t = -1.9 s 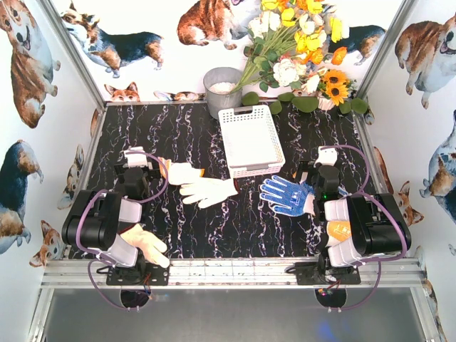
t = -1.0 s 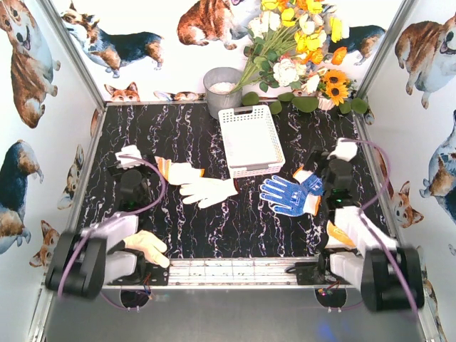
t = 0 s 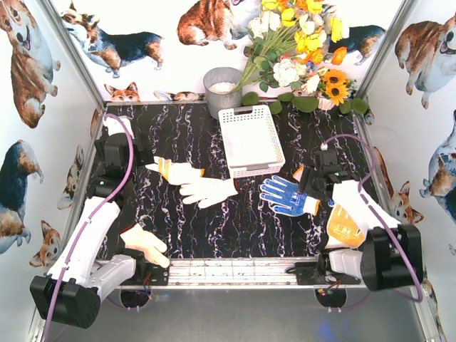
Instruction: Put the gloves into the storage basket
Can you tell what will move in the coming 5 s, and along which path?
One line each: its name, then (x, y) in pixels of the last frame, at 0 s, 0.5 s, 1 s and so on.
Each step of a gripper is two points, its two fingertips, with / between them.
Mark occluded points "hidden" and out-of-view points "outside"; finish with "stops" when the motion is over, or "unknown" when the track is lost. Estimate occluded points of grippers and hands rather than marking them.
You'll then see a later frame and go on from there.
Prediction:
blue-dotted white glove with orange cuff: (289, 197) (287, 198) (276, 202) (276, 202) (276, 202) (275, 204) (266, 208) (257, 212) stops
robot's left gripper: (118, 154)/(145, 148) (120, 154)/(147, 149) (123, 155)/(150, 152) (126, 157)/(153, 154) (127, 157)/(153, 154) (127, 157)/(154, 154) (132, 160)/(158, 157) (188, 184)/(208, 180) (236, 214)/(247, 212) (243, 212)/(251, 211) (244, 213)/(244, 213)
robot's right gripper: (301, 192)/(314, 196) (297, 190)/(308, 192) (286, 201)/(293, 203) (280, 204)/(291, 208) (289, 197)/(298, 201) (289, 202)/(293, 204) (276, 218)/(276, 218) (275, 208)/(287, 215) (274, 210)/(284, 216) (270, 210)/(278, 215) (269, 216)/(270, 217)

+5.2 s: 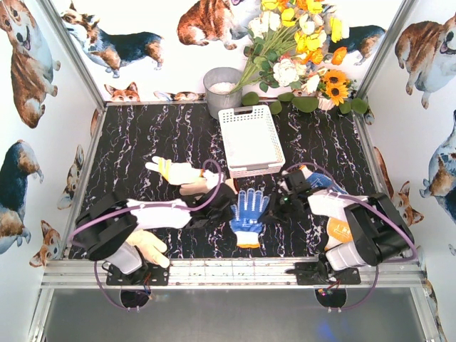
blue-dotted white glove with orange cuff: (249, 218) (235, 224) (238, 227) stops
blue-dotted white glove with orange cuff: (319, 186) (319, 186) (319, 186) (319, 186) (319, 186) (319, 186) (318, 185) (316, 184) (312, 179) (299, 169) (276, 156)
robot's left gripper: (234, 214)/(234, 214) (218, 223)/(218, 223) (221, 226)/(221, 226) (214, 224)/(230, 222) (199, 187)/(223, 187) (139, 152)/(164, 147) (136, 156)/(162, 152) (136, 157)/(161, 153) (142, 155)/(168, 153) (173, 156)/(196, 166) (229, 172)/(248, 193)
robot's right gripper: (259, 221)/(260, 221) (244, 225)/(245, 226) (251, 228)/(252, 228) (252, 225)/(263, 229) (281, 200)/(298, 209) (307, 190)/(320, 204) (313, 187)/(320, 198) (313, 188)/(315, 190) (310, 183)/(310, 183) (290, 165)/(290, 165) (280, 151)/(280, 151)

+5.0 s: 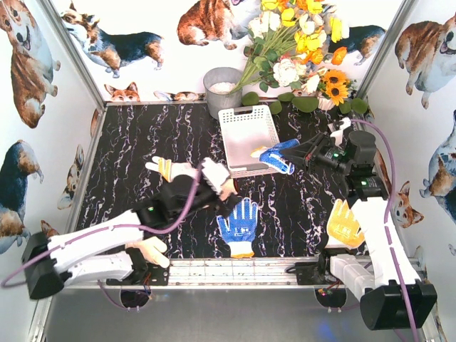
blue-dotted white glove with orange cuff: (276, 156) (269, 159) (267, 163) (261, 172) (249, 189) (241, 189) (240, 187) (243, 192) (244, 194) (242, 188) (239, 185)
robot's left gripper: (224, 175)/(242, 195) (243, 157)/(262, 179) (256, 162)/(259, 165) (257, 188)/(257, 188) (253, 197)/(253, 197) (240, 187)/(240, 187) (240, 183)/(240, 183) (241, 182)/(241, 182) (238, 186)/(241, 184) (241, 185)/(241, 184) (236, 176)/(236, 176)
robot's right gripper: (281, 152)/(281, 152) (274, 155)/(274, 155) (273, 158)/(273, 158) (271, 156)/(272, 162) (280, 153)/(288, 161) (270, 175)/(276, 185) (255, 179)/(259, 188) (246, 185)/(247, 189) (247, 185)/(247, 185) (248, 184)/(248, 185) (243, 175)/(243, 175)

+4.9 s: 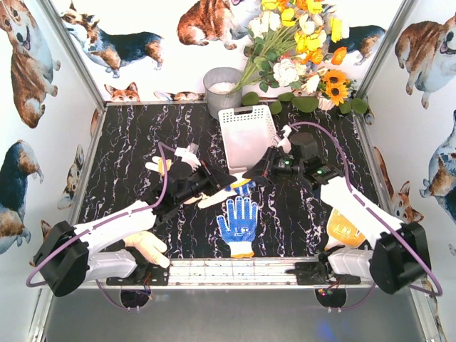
blue-dotted white glove with orange cuff: (240, 185) (237, 186) (242, 178) (244, 195) (244, 205) (243, 214) (244, 224) stops
robot's left gripper: (236, 178)/(236, 178) (236, 178)/(236, 178) (238, 173)/(238, 173) (240, 194)/(240, 194) (239, 209)/(239, 209) (230, 225)/(236, 223) (224, 216)/(231, 214) (231, 202)/(233, 202) (238, 200)/(239, 200) stops
robot's right gripper: (244, 176)/(244, 176) (244, 177)/(244, 177) (246, 173)/(246, 173) (251, 191)/(251, 191) (247, 209)/(247, 209) (243, 225)/(243, 225) (253, 244)/(253, 245) stops

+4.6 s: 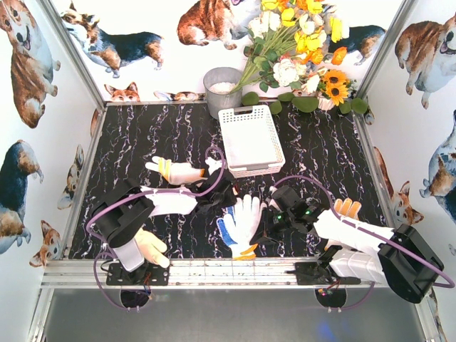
blue-dotted white glove with orange cuff: (244, 226) (244, 225) (243, 225) (241, 222) (239, 222) (237, 225) stops
robot's left gripper: (235, 200)/(236, 200) (236, 200)/(236, 200) (235, 197)/(235, 197) (231, 194)/(231, 194) (228, 194)/(228, 194) (225, 196)/(225, 196) (223, 196)/(223, 196) (222, 199)/(222, 199) (221, 201)/(221, 201) (214, 201)/(223, 200) (226, 210)/(230, 210)
robot's right gripper: (251, 243)/(251, 243) (251, 243)/(251, 243) (251, 243)/(251, 243) (250, 241)/(250, 241) (248, 241)/(248, 242) (246, 246)/(246, 246) (245, 248)/(246, 248) (246, 250)/(246, 250) (245, 251)/(246, 251) (245, 245)/(253, 245) (249, 247)/(254, 248)

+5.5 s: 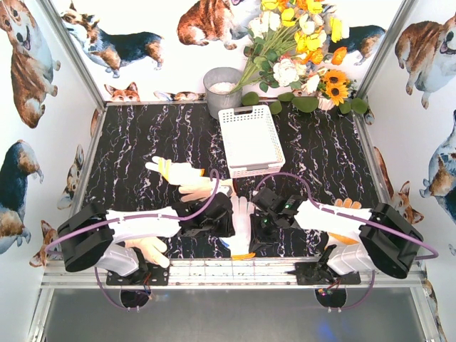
robot's left gripper: (233, 233)/(235, 233) (232, 244)/(232, 245) (222, 229)/(230, 229) (224, 196)/(229, 195) (225, 195)/(228, 195) (226, 199)/(227, 199) (225, 200)/(225, 200) (219, 195)/(224, 195) (205, 223)/(214, 221) (230, 240)/(233, 239) (231, 245)/(232, 245)
robot's right gripper: (250, 251)/(251, 251) (254, 254)/(254, 254) (253, 248)/(262, 248) (253, 211)/(261, 213) (250, 206)/(255, 207) (247, 206)/(248, 206) (244, 205)/(244, 205) (242, 205)/(246, 206) (247, 218)/(256, 220) (249, 236)/(258, 240) (245, 241)/(253, 246)

